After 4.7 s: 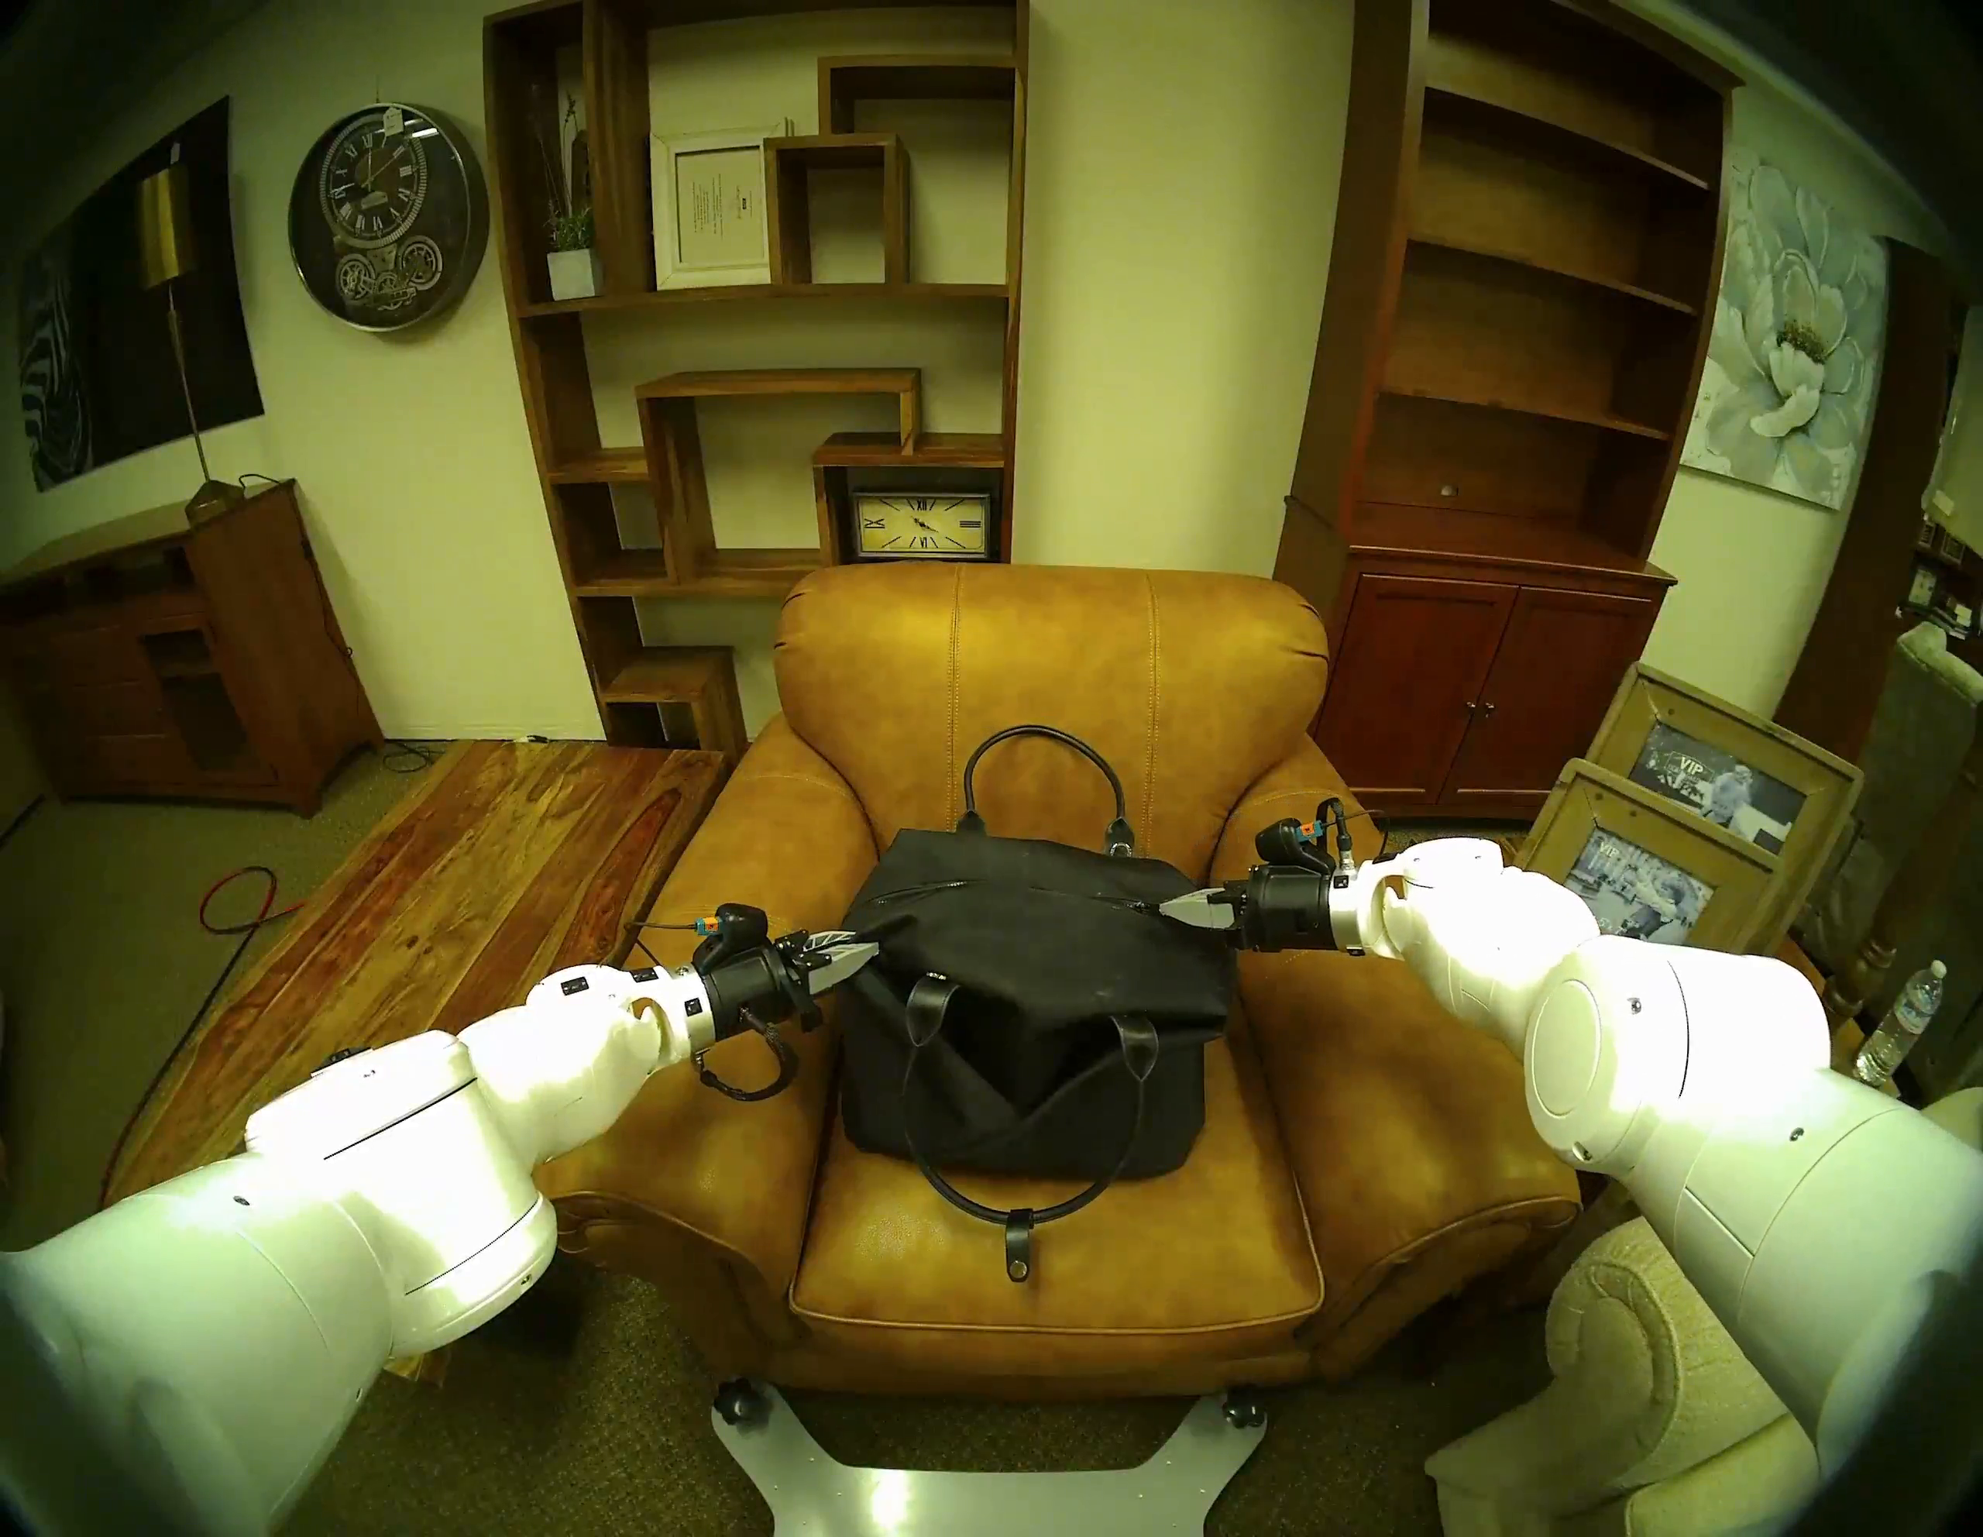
robot's left gripper: (869, 935)/(875, 941) (868, 937)/(873, 942) (865, 935)/(870, 939) (864, 935)/(868, 939) (863, 935)/(867, 939) (862, 935)/(867, 939) (851, 935)/(855, 939) (816, 883)/(825, 893) (793, 836)/(808, 856) (763, 838)/(794, 874) (782, 871)/(812, 906)
robot's right gripper: (1166, 905)/(1165, 906) (1203, 914)/(1201, 915) (1242, 915)/(1240, 916) (1261, 935)/(1259, 936) (1261, 955)/(1259, 956) (1251, 975)/(1249, 976) (1281, 971)/(1245, 1000) (1298, 861)/(1260, 908) (1265, 800)/(1231, 854) (1238, 865)/(1208, 920) (1227, 907)/(1200, 964)

